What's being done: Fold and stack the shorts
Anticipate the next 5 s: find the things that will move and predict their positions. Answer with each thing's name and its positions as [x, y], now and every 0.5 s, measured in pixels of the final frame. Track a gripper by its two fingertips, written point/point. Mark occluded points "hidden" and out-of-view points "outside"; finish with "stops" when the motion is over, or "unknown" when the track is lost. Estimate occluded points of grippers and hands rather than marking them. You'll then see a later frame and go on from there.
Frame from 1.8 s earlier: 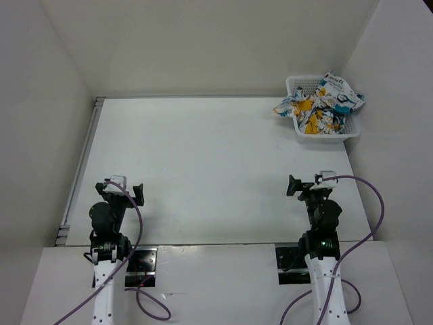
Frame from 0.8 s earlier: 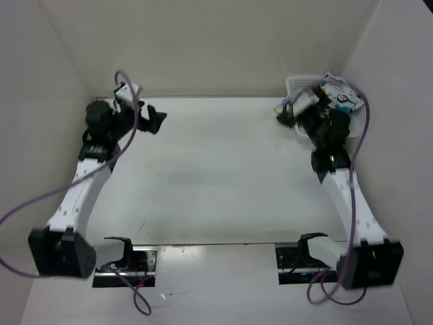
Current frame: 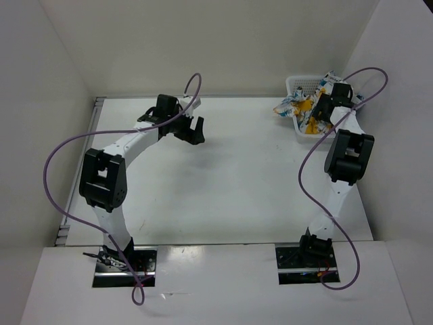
white, teal and yellow printed shorts: [322, 106] [313, 99] [267, 105] [223, 139] [213, 161] [213, 161] [213, 161] [220, 132] [206, 102] [180, 141] [153, 189]
robot's left gripper: [189, 133]/[204, 140] [188, 133]/[204, 141] [163, 113]/[184, 122] [145, 134]/[167, 142] [193, 189]/[206, 204] [206, 197]/[213, 205] [212, 202]/[212, 202] [168, 146]/[168, 146] [120, 72]/[120, 72] [74, 55]/[74, 55] [157, 127]/[157, 127]
robot's right gripper: [318, 117]/[335, 123] [321, 103]/[321, 103] [255, 33]/[255, 33] [247, 127]/[264, 126] [242, 113]/[258, 112] [235, 127]/[247, 128] [238, 131]/[238, 131] [249, 94]/[249, 94] [275, 37]/[275, 37] [324, 64]/[324, 64] [258, 124]/[263, 123]

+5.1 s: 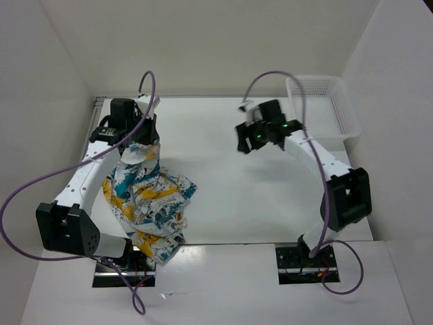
white, teal and yellow printed shorts: [147, 199] [146, 198] [146, 198] [146, 198] [145, 197] [144, 197] [148, 166] [173, 93] [182, 100] [201, 153] [209, 147]
robot's left gripper: [158, 135]/[158, 135] [142, 135]/[142, 135] [140, 135]/[140, 135] [138, 135]/[138, 135] [134, 134]/[134, 134] [133, 134]/[133, 134] [114, 103]/[114, 103] [90, 77]/[90, 77] [48, 24]/[48, 24] [144, 73]/[144, 73] [163, 79]/[163, 79]
robot's right gripper: [238, 149]/[249, 142] [186, 185]/[192, 176] [177, 199]/[182, 192] [181, 203]/[184, 199] [180, 207]/[183, 202] [180, 205]/[180, 205] [198, 131]/[198, 131] [243, 57]/[243, 57] [284, 29]/[284, 29] [257, 79]/[257, 79] [256, 96]/[256, 96]

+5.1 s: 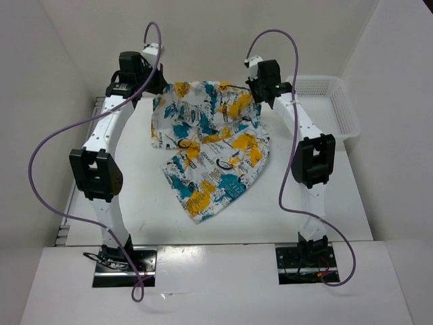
white, teal and yellow printed shorts: [210, 145] [224, 173] [222, 194] [224, 195] [224, 195] [217, 184] [206, 159] stops
robot's left gripper: [168, 84]/[168, 84] [196, 168]/[196, 168] [195, 209]/[195, 209] [175, 221]/[185, 230] [182, 183]/[193, 190] [182, 166]/[191, 171] [166, 123]/[179, 126] [163, 165]/[174, 167] [162, 181]/[173, 181] [170, 178]/[172, 178] [171, 174]/[171, 174]
robot's right gripper: [257, 95]/[257, 95] [279, 118]/[279, 118] [289, 154]/[289, 154] [283, 184]/[288, 162] [250, 174]/[254, 170] [244, 168]/[246, 166] [224, 124]/[230, 121] [260, 135]/[273, 135] [260, 150]/[275, 151] [264, 152]/[279, 154] [262, 156]/[276, 160]

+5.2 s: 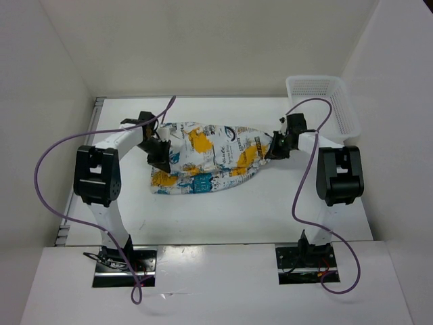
white, teal and yellow printed shorts: [207, 158] [205, 160] [203, 166] [202, 167] [200, 166] [200, 165] [200, 165] [201, 164] [201, 162] stops
robot's left gripper: [170, 172]/[170, 172] [157, 139]/[157, 139] [156, 204]/[156, 204] [144, 208]/[148, 210] [147, 144]/[154, 146] [136, 150]/[143, 151] [147, 157]/[154, 157] [149, 153]/[155, 152] [146, 147]/[146, 147] [149, 139]/[158, 140] [190, 153]/[198, 156]
robot's right gripper: [267, 157]/[267, 157] [267, 136]/[267, 136] [260, 165]/[260, 165] [253, 169]/[266, 168] [252, 158]/[263, 161] [251, 156]/[262, 158] [252, 155]/[262, 157] [252, 155]/[262, 157] [260, 156]/[260, 156] [253, 155]/[262, 156] [256, 152]/[256, 152]

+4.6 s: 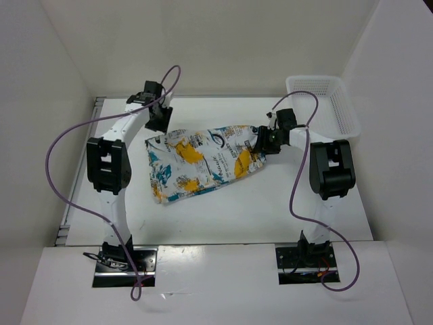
white, teal and yellow printed shorts: [202, 161] [204, 161] [226, 151] [243, 148] [241, 148] [237, 149] [230, 144] [229, 143] stops
robot's left gripper: [158, 131]/[167, 133] [192, 154]/[200, 158] [213, 144]/[220, 148] [228, 133]/[235, 137] [203, 144]/[213, 150] [181, 158]/[193, 166] [172, 148]/[184, 153] [173, 149]/[186, 154] [176, 151]/[189, 156] [185, 126]/[199, 131] [230, 135]/[241, 142]
robot's right gripper: [253, 152]/[262, 153] [255, 151]/[255, 151] [268, 131]/[268, 131] [279, 123]/[279, 123] [289, 147]/[289, 147] [279, 148]/[292, 149] [272, 149]/[287, 151] [273, 149]/[284, 150] [274, 148]/[274, 148] [272, 127]/[272, 127] [275, 125]/[275, 125]

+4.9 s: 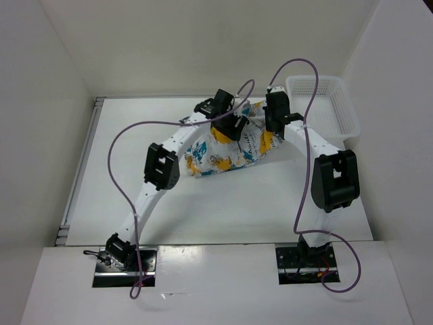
white, teal and yellow printed shorts: [229, 140] [231, 140] [232, 139] [225, 141] [219, 141] [217, 140] [216, 140] [216, 140] [217, 138] stops
robot's left gripper: [227, 132]/[238, 139] [220, 136]/[231, 141] [188, 138]/[201, 141] [201, 142]/[202, 143] [199, 140]/[201, 140] [171, 129]/[184, 130] [188, 129]/[202, 132] [190, 136]/[193, 137] [202, 125]/[202, 125] [198, 119]/[199, 119] [180, 112]/[194, 115]
robot's right gripper: [275, 125]/[275, 125] [277, 124]/[277, 124] [276, 118]/[276, 118] [239, 130]/[239, 130] [208, 145]/[219, 139] [191, 146]/[199, 136] [229, 161]/[241, 150] [239, 162]/[252, 153] [238, 162]/[249, 155] [236, 163]/[248, 155] [233, 154]/[246, 144]

